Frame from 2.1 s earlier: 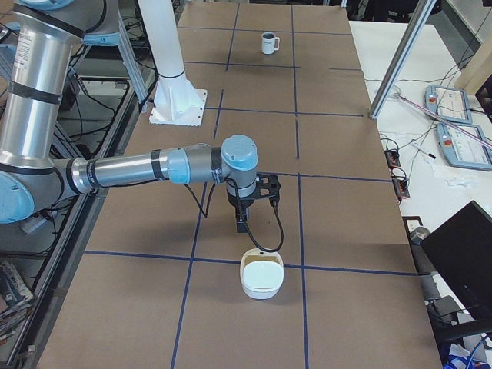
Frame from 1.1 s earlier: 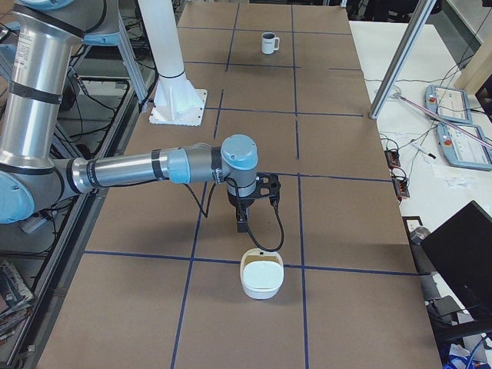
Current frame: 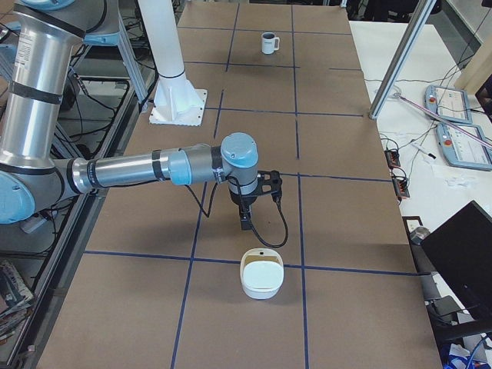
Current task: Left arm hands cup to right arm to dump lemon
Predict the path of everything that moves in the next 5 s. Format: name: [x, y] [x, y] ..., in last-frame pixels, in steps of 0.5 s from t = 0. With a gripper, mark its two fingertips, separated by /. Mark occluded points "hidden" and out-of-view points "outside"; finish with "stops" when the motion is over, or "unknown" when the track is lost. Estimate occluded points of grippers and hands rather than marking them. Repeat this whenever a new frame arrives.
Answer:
white mug: [269, 43] [269, 43] [269, 43] [269, 43] [271, 43] [272, 43] [274, 47] [277, 54] [279, 62] [286, 65] [288, 68]
robot's left gripper: outside/[272, 1] [269, 10]/[268, 16] [266, 24]/[265, 31] [265, 33]/[264, 40] [269, 38]/[268, 44] [269, 41]/[269, 42] [277, 41]/[277, 41] [277, 53]/[276, 53] [279, 58]/[279, 58] [286, 61]/[286, 62] [286, 63]/[286, 64]
robot's right gripper: [245, 202]/[247, 227] [245, 202]/[247, 227] [245, 202]/[247, 227] [245, 201]/[247, 226] [245, 201]/[247, 226] [245, 200]/[247, 225] [254, 181]/[257, 205] [267, 155]/[274, 177] [275, 134]/[284, 152] [274, 108]/[281, 124] [264, 83]/[271, 96]

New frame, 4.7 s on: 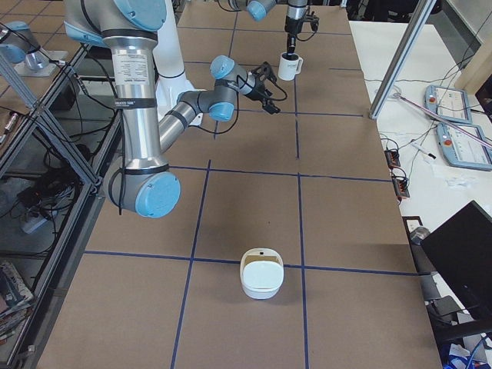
white mug: [289, 67] [286, 69] [283, 70] [279, 71] [274, 72] [268, 72] [262, 72] [259, 72] stops
robot's left gripper: [287, 63]/[287, 63] [285, 63]/[286, 64] [278, 67]/[279, 67] [275, 67]/[276, 68] [272, 68]/[272, 69] [267, 68]/[268, 68] [260, 68]/[260, 68] [256, 68]/[256, 69] [253, 68]/[253, 69] stops
robot's right gripper: [271, 96]/[278, 111] [261, 79]/[267, 92] [262, 78]/[267, 88] [262, 76]/[267, 86] [254, 74]/[261, 83] [250, 73]/[257, 81] [251, 71]/[258, 79] [252, 70]/[259, 79] [252, 71]/[259, 80] stops

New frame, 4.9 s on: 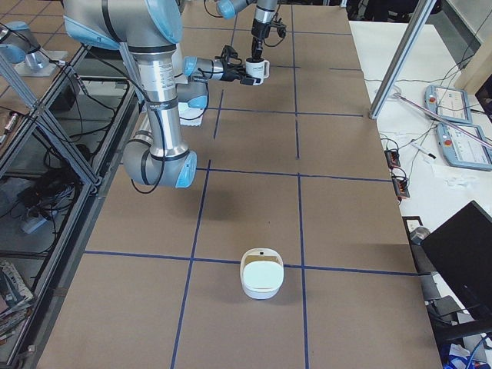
white mug: [256, 72] [258, 75] [260, 80] [265, 93] [268, 116] [271, 140] [273, 163] [271, 185] [269, 207] [268, 222] [266, 226]
yellow lemon: hidden hidden hidden hidden hidden hidden [272, 166] [270, 187] [268, 207] [267, 219] hidden
robot's left gripper: [252, 66]/[253, 69] [251, 57]/[253, 63] [259, 44]/[262, 50] [265, 37]/[269, 43] [271, 33]/[275, 39] [277, 27]/[279, 34] [281, 21]/[282, 29] stops
robot's right gripper: [253, 74]/[260, 81] [254, 76]/[261, 83] [258, 83]/[264, 91] [264, 93]/[267, 105] [267, 110]/[269, 125] [271, 133]/[271, 151] [275, 159]/[274, 180] [274, 186]/[272, 208] [273, 202]/[267, 224] [273, 204]/[265, 223] [276, 210]/[266, 225]

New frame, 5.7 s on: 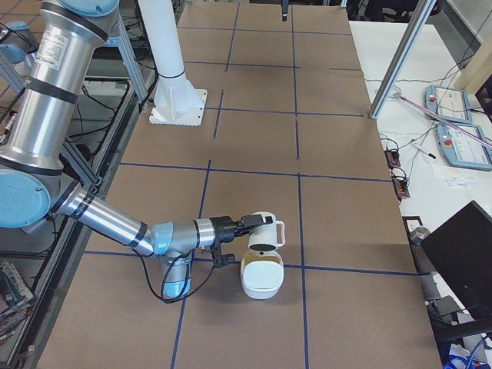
white mug: [264, 232] [266, 231] [267, 231] [269, 230] [271, 230] [273, 229] [277, 225] [283, 217] [289, 209] [292, 190] [295, 168]
robot's right gripper: [273, 220]/[262, 227] [278, 222]/[266, 223] [280, 224]/[268, 219] [280, 225]/[268, 217] [283, 226]/[271, 214] [283, 228]/[272, 213] [286, 225]/[274, 210] [293, 212]/[281, 205] [296, 197]/[284, 203] [300, 177]/[290, 195] [300, 163]/[298, 184]

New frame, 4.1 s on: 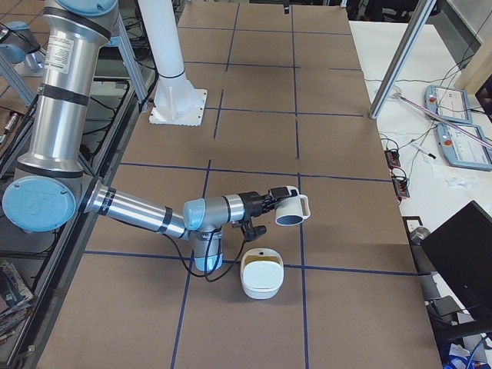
white mug: [291, 207] [293, 184] [296, 161] [295, 137] [272, 103] [269, 96] [266, 90] [268, 87] [270, 84] stops
robot's left gripper: [285, 9]/[286, 18] [285, 9]/[285, 18] [283, 13]/[284, 22] [283, 24]/[284, 32] [286, 40]/[289, 49] [280, 53]/[283, 62] [272, 62]/[275, 71] [269, 67]/[271, 76] [266, 71]/[269, 78] [267, 74]/[268, 78] [268, 75]/[268, 76]
robot's right gripper: [297, 193]/[285, 202] [300, 174]/[293, 194] [300, 160]/[298, 180] [293, 132]/[293, 148] [271, 104]/[272, 117] [266, 96]/[266, 108] [266, 90]/[267, 101] [268, 87]/[269, 98] [271, 83]/[271, 95] stops

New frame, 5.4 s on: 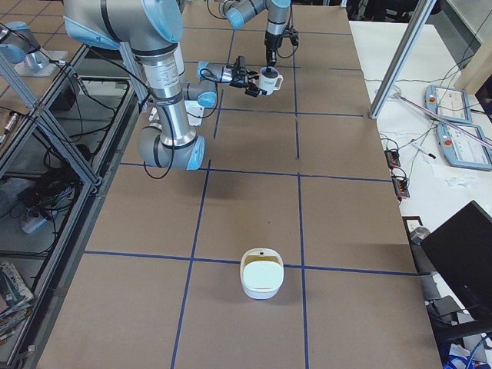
white mug: [269, 81] [270, 78] [275, 63] [280, 46] [280, 40] [277, 42] [274, 44] [272, 47] stops
robot's left gripper: [268, 74]/[268, 75] [269, 71]/[269, 72] [277, 58]/[277, 58] [281, 39]/[281, 40] [279, 32]/[279, 33] [274, 37]/[274, 38] [272, 40]/[272, 40] [275, 43]/[274, 44] [276, 36]/[273, 41] [280, 12]/[276, 18] outside/[282, 0]
robot's right gripper: [266, 81]/[267, 93] [262, 88]/[263, 100] [259, 94]/[260, 106] [263, 97]/[265, 110] [273, 112]/[276, 124] [277, 133]/[283, 145] [268, 159]/[276, 175] [263, 167]/[271, 186] [262, 168]/[269, 188] [260, 181]/[267, 203] [247, 201]/[255, 225]

